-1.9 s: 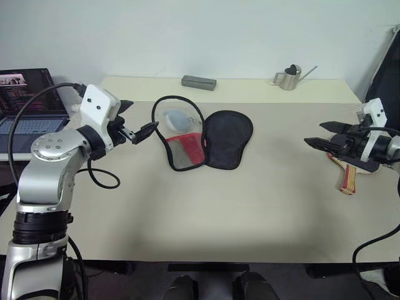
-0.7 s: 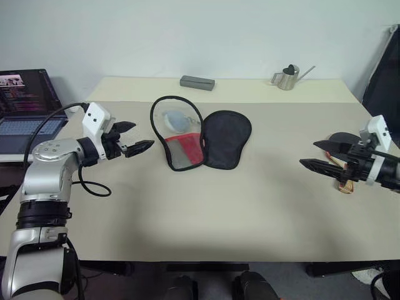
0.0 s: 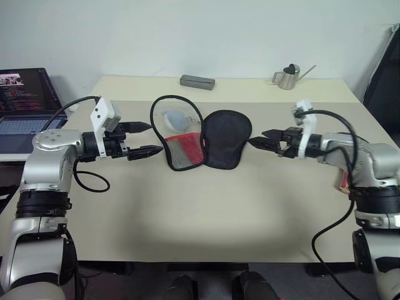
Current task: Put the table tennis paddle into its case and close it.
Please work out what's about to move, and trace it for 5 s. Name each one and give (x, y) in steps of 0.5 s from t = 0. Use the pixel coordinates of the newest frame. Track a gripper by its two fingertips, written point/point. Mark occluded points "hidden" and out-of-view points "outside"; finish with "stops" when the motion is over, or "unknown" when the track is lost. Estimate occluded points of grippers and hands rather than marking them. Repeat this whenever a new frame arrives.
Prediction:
black and red paddle case: (201, 134) (201, 134) (198, 134) (196, 134) (196, 135) (208, 136) (219, 138) (224, 139) (229, 139) stops
blue plush keychain: (177, 121) (177, 121) (174, 121) (171, 121) (171, 121) (179, 117) (187, 117) (193, 118) (197, 119) stops
left gripper: (164, 148)/(152, 126) (168, 148)/(156, 125) (168, 148)/(157, 125) (168, 148)/(158, 126) (169, 150)/(159, 128) (171, 154)/(163, 131) (177, 156)/(169, 132) (184, 157)/(177, 133) (188, 157)/(183, 132) stops
right gripper: (248, 141)/(261, 133) (237, 150)/(250, 142) (231, 148)/(243, 143) (225, 145)/(235, 144) (231, 146)/(235, 146) (246, 147)/(248, 148) (257, 148)/(259, 150) (262, 150)/(264, 151) (267, 149)/(270, 151) (271, 147)/(278, 146) (275, 142)/(292, 137)

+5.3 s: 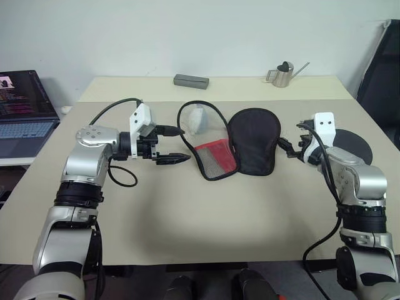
table tennis paddle: (347, 155) (348, 156) (349, 156) (349, 156) (347, 156) (341, 154) (327, 142) (273, 122) (262, 129) (255, 133) (254, 135)
left gripper: (191, 156)/(185, 132) (205, 155)/(200, 130) (216, 156)/(213, 130) (226, 159)/(226, 131) (245, 159)/(247, 130) (240, 158)/(242, 130) (216, 153)/(214, 126) (199, 145)/(194, 119) (196, 145)/(191, 119) stops
right gripper: (277, 139)/(299, 132) (297, 149)/(321, 142) (321, 162)/(345, 156) (332, 171)/(354, 167) (331, 168)/(348, 165) (335, 169)/(344, 167) (322, 158)/(331, 156) (271, 141)/(281, 139) (257, 147)/(267, 145) (249, 150)/(259, 149) (244, 151)/(261, 149)

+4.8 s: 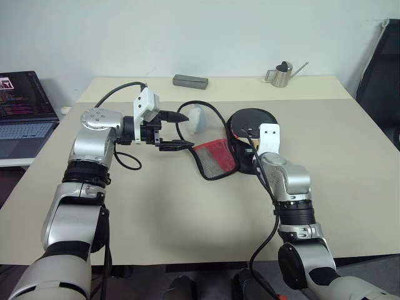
black and red paddle case: (230, 141) (230, 141) (230, 141) (230, 141) (233, 141) (234, 140) (241, 138) (252, 137) (259, 142) stops
left gripper: (194, 144)/(189, 119) (194, 144)/(189, 119) (185, 141)/(176, 118) (173, 147)/(161, 126) (179, 146)/(166, 128) (190, 140)/(177, 123) (206, 132)/(193, 115) (229, 134)/(215, 117) (254, 144)/(241, 124) (249, 149)/(239, 129) (218, 152)/(211, 130)
right gripper: (249, 151)/(259, 149) (237, 151)/(264, 148) (252, 129)/(275, 118) (255, 138)/(275, 124) (255, 143)/(275, 127) (265, 148)/(286, 133) (275, 154)/(298, 140) (279, 159)/(302, 145) (283, 163)/(308, 151) (282, 160)/(307, 149) (271, 153)/(292, 145)

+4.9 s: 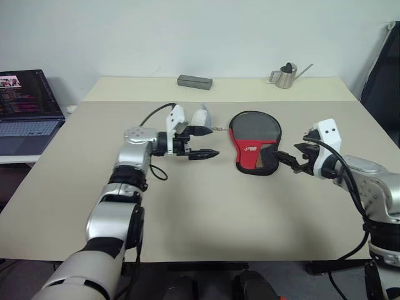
black and red paddle case: (256, 142) (256, 142) (256, 142) (254, 142) (254, 141) (255, 146) (255, 155) (257, 171) (259, 187) (257, 195) (258, 205)
table tennis paddle: (258, 137) (258, 137) (258, 137) (255, 137) (254, 137) (254, 142) (254, 150) (256, 164) (257, 179) (255, 186) (256, 194)
blue plush keychain: (202, 120) (202, 120) (202, 120) (201, 121) (201, 121) (202, 121) (205, 122) (212, 130) (219, 139) (221, 144) (222, 150)
left gripper: (219, 152)/(213, 131) (212, 149)/(204, 127) (209, 148)/(200, 126) (209, 148)/(200, 126) (208, 148)/(199, 127) (204, 162)/(197, 139) (200, 181)/(197, 156) (196, 199)/(198, 172) (198, 208)/(201, 180) (198, 214)/(203, 184) (198, 221)/(205, 191)
right gripper: (272, 153)/(294, 145) (266, 150)/(287, 145) (263, 148)/(282, 149) (261, 149)/(272, 152) (261, 149)/(267, 153) (261, 155)/(266, 158) (261, 163)/(266, 166) (264, 180)/(268, 183) (267, 199)/(271, 202) (264, 209)/(267, 212) (267, 219)/(271, 222)

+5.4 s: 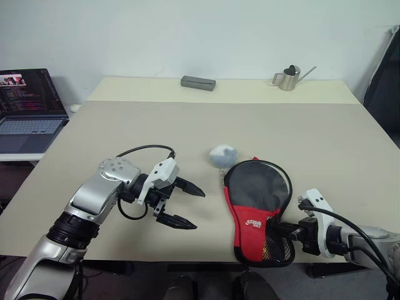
left gripper: (198, 227)/(206, 196) (198, 227)/(206, 196) (198, 228)/(206, 197) (202, 224)/(209, 194) (212, 213)/(215, 183) (218, 196)/(214, 170) (197, 174)/(190, 151) (198, 173)/(192, 149) (202, 171)/(195, 147) (206, 164)/(198, 142) (209, 159)/(200, 138)
right gripper: (270, 226)/(274, 230) (267, 222)/(273, 224) (267, 216)/(279, 213) (274, 205)/(292, 194) (279, 190)/(296, 173) (269, 186)/(281, 163) (249, 194)/(256, 168) (244, 201)/(248, 176) (239, 205)/(242, 180) stops

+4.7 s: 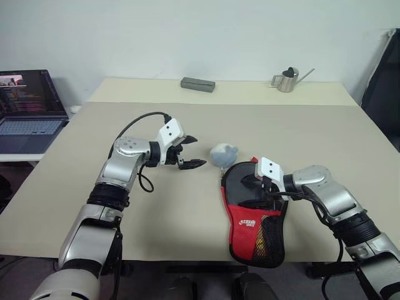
blue plush keychain: (223, 156) (223, 156) (223, 156) (223, 156) (223, 156) (223, 157) (228, 157) (234, 156) (239, 154) (250, 148) (259, 142)
left gripper: (207, 161)/(198, 140) (211, 158)/(202, 137) (214, 159)/(205, 139) (218, 162)/(209, 142) (222, 165)/(214, 146) (224, 163)/(217, 151) (227, 161)/(224, 154) (232, 159)/(229, 154) (238, 156)/(236, 152) (249, 151)/(246, 146) (258, 144)/(255, 140)

